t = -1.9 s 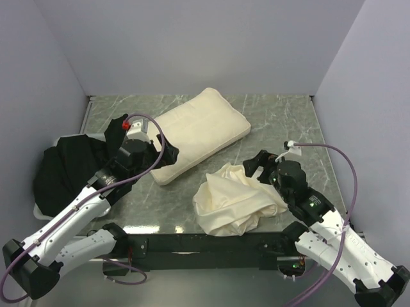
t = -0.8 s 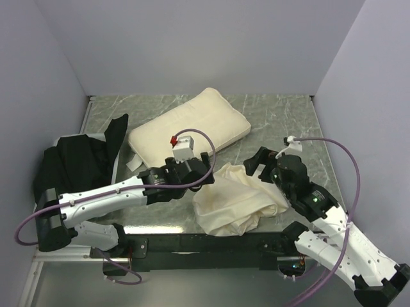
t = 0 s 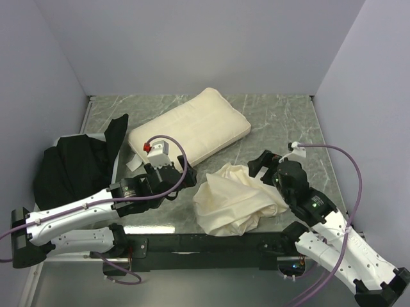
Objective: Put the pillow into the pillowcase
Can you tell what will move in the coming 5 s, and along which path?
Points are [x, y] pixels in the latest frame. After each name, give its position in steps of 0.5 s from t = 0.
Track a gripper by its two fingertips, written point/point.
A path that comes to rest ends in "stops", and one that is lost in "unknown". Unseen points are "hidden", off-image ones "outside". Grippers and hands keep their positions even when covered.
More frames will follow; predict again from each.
cream satin pillowcase: [236, 200] [236, 200] [236, 200] [237, 201] [234, 201] [213, 148] [217, 125] [272, 152] [272, 173] stops
robot's left gripper: [173, 176]/[195, 171] [170, 179]/[191, 172] [188, 193]/[209, 191] [203, 204]/[210, 204] [203, 202]/[203, 202] [189, 131]/[189, 131] [184, 92]/[184, 92] [172, 75]/[181, 73] [183, 178]/[201, 176] [197, 185]/[211, 185] [195, 200]/[209, 202]
robot's right gripper: [250, 162]/[269, 168] [241, 167]/[260, 170] [226, 177]/[246, 176] [221, 177]/[241, 175] [213, 181]/[221, 178] [239, 99]/[239, 99] [260, 79]/[260, 79] [322, 60]/[322, 60] [286, 92]/[286, 92] [287, 106]/[287, 106] [288, 106]/[288, 106]

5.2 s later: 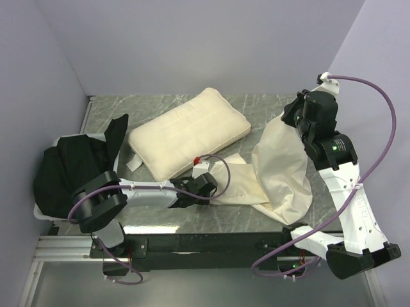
cream satin pillowcase: [270, 175] [241, 160] [200, 136] [186, 138] [186, 149] [185, 147] [189, 121] [194, 97] [192, 105] [203, 127] [202, 165]
robot's left gripper: [201, 197]/[208, 197] [175, 139]/[175, 139] [107, 67]/[107, 67] [98, 89]/[98, 89] [100, 91]/[100, 91] [102, 92]/[102, 92] [92, 58]/[92, 58] [80, 8]/[80, 8] [78, 46]/[78, 46] [69, 62]/[69, 62] [111, 88]/[111, 88]
robot's right gripper: [288, 106]/[288, 106] [303, 93]/[303, 93] [325, 85]/[325, 85] [277, 154]/[285, 163] [250, 161]/[260, 167] [250, 173]/[253, 175] [289, 96]/[289, 96] [315, 34]/[315, 34] [300, 99]/[300, 99] [335, 92]/[335, 92] [314, 101]/[314, 101]

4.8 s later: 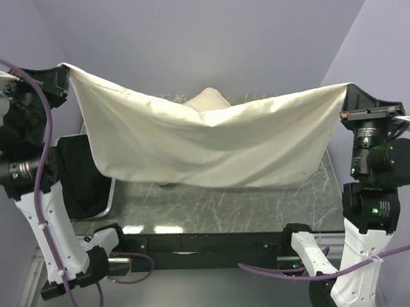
cream satin pillowcase: [205, 139] [199, 195] [195, 174] [192, 175] [190, 181] [187, 180] [187, 180] [187, 180] [187, 180] [185, 180] [181, 180]
robot's left gripper: [68, 65]/[68, 65] [130, 128]/[130, 128] [105, 114]/[105, 114] [111, 141]/[111, 141] [125, 142]/[141, 131] [192, 171]/[209, 172] [212, 174]/[228, 177] [210, 176]/[225, 176] [213, 174]/[216, 173] [194, 180]/[194, 180] [175, 187]/[175, 187]
robot's right gripper: [350, 82]/[350, 82] [284, 143]/[284, 143] [283, 129]/[283, 129] [274, 163]/[274, 163] [250, 157]/[250, 157] [223, 157]/[223, 157] [211, 158]/[211, 158] [211, 162]/[211, 162] [209, 169]/[209, 169] [213, 165]/[231, 166] [229, 133]/[244, 142]

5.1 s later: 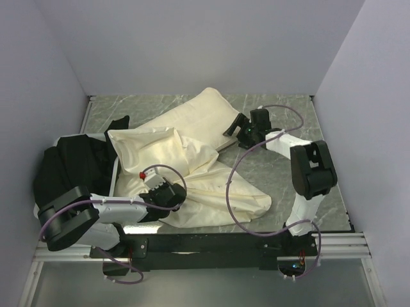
cream pillow: [189, 134] [192, 132] [231, 106] [257, 112] [254, 130] [254, 132] [254, 132] [254, 132] [254, 132] [254, 132] [265, 138]
cream satin pillowcase: [180, 180] [180, 179] [180, 182] [181, 182] [181, 181] [174, 167] [164, 147] [162, 141] [161, 139] [161, 142] [162, 145]
robot's left gripper: [174, 188]/[174, 188] [172, 188]/[172, 188] [169, 191]/[169, 191] [160, 185]/[160, 185] [168, 168]/[168, 168] [169, 149]/[169, 149] [170, 109]/[170, 109] [170, 126]/[184, 120] [167, 170]/[180, 167] [164, 183]/[164, 183] [163, 193]/[163, 193]
robot's right gripper: [224, 134]/[238, 144] [228, 130]/[228, 130] [263, 90]/[263, 90] [287, 106]/[291, 109] [261, 131]/[278, 141] [213, 170]/[227, 170] [173, 179]/[183, 177] [182, 176]/[193, 175] [207, 144]/[225, 146] [197, 115]/[216, 114] [224, 135]/[224, 135]

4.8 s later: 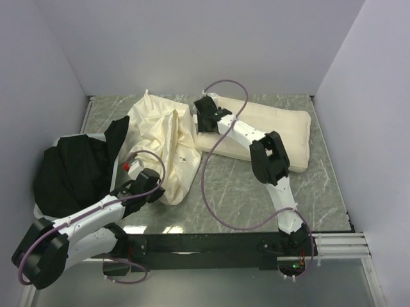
cream pillow: [254, 132] [283, 147] [283, 150] [283, 150] [282, 150] [281, 150] [282, 150] [284, 149] [290, 154] [290, 165] [284, 175]
cream satin pillowcase: [161, 145] [163, 146] [164, 146] [163, 146] [163, 146] [163, 145] [163, 145] [164, 146] [174, 151] [177, 153] [177, 153]
robot's left gripper: [163, 190]/[163, 190] [159, 192]/[162, 189] [161, 173]/[170, 168] [179, 168]/[189, 165] [154, 166]/[160, 162] [166, 164]/[173, 160] [171, 165]/[178, 162] [184, 165]/[184, 165] [232, 184]/[233, 184] [218, 182]/[234, 182] [184, 162]/[200, 161]
robot's right gripper: [205, 129]/[216, 128] [244, 149]/[244, 149] [242, 150]/[242, 150] [241, 150]/[241, 150] [241, 149]/[241, 149] [242, 148]/[242, 148] [244, 146]/[244, 146] [247, 146]/[247, 146] [263, 145]/[263, 145] [264, 159]/[264, 159] [242, 183]/[242, 183]

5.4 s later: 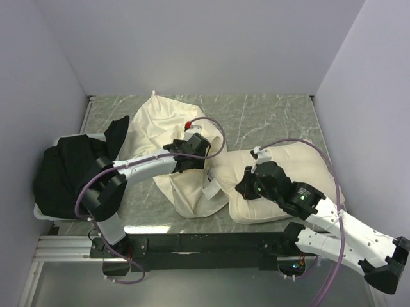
cream pillow: [279, 183] [270, 182] [263, 176] [263, 171] [261, 172] stops
cream satin pillowcase: [177, 152] [176, 152] [172, 150] stops
robot's left gripper: [180, 160]/[197, 162] [196, 146]/[196, 146] [209, 147]/[209, 147] [212, 161]/[218, 163] [182, 176]/[198, 175] [186, 186]/[189, 185] [216, 186]/[216, 186] [211, 191]/[212, 191] [199, 166]/[218, 166] [202, 144]/[220, 150] [222, 140]/[222, 140]
robot's right gripper: [236, 187]/[236, 187] [229, 189]/[229, 189] [219, 172]/[219, 172] [216, 162]/[216, 162] [207, 158]/[216, 159] [206, 176]/[219, 175] [210, 168]/[210, 168] [210, 161]/[225, 164] [271, 143]/[288, 155] [294, 151]/[309, 167] [283, 164]/[289, 170]

